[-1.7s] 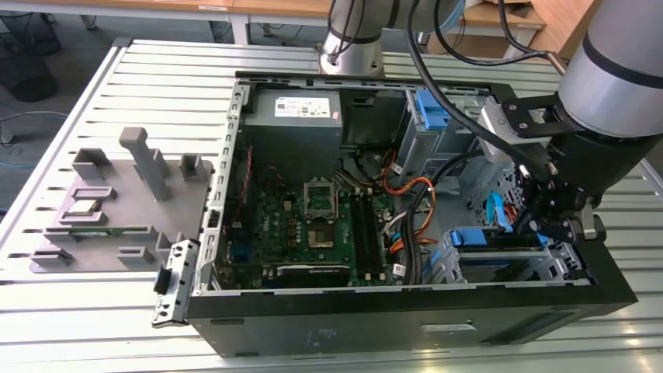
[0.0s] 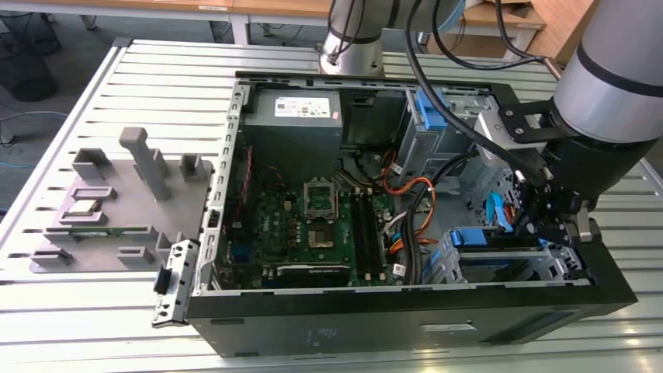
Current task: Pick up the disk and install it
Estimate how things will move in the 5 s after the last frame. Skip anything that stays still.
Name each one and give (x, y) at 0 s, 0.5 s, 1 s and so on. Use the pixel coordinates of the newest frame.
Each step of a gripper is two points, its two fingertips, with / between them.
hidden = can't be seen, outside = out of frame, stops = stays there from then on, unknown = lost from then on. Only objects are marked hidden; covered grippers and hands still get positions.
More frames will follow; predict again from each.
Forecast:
gripper: (526, 226)/(528, 232) (526, 227)/(528, 232) (525, 226)/(528, 232) (524, 224)/(529, 235) (526, 222)/(531, 233) (532, 216)/(537, 227) (536, 211)/(541, 222) (535, 212)/(540, 223) (521, 213)/(526, 224) (509, 214)/(514, 225) (509, 214)/(513, 225)

